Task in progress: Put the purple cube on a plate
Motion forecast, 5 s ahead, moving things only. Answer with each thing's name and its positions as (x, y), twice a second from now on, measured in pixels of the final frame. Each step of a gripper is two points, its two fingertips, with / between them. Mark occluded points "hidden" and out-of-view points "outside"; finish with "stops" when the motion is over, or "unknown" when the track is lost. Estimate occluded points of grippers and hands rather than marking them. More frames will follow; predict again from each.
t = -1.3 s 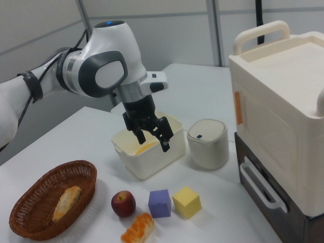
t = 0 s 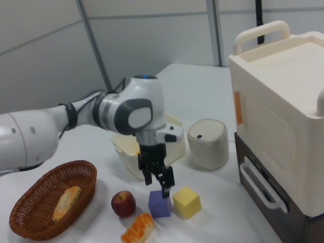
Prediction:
purple cube: (160, 204) (159, 204) (158, 205) (158, 206) (160, 208) (161, 210) (163, 209) (172, 193) (191, 209) (201, 220) hidden
gripper: (166, 197)/(150, 185) (162, 201)/(153, 185) (162, 206)/(154, 190) (162, 208)/(155, 198) (165, 212)/(155, 197) (168, 214)/(157, 199) (166, 212)/(158, 204) (178, 193)/(167, 183) (198, 202)/(185, 191) outside/(196, 237) outside

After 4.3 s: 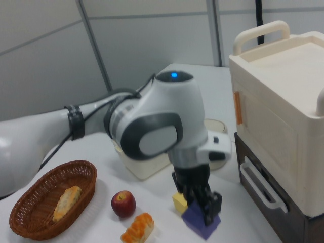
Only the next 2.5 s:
gripper: (209, 222)/(194, 211) outside outside outside/(208, 238) (190, 186)/(162, 175) (166, 162)/(141, 152)

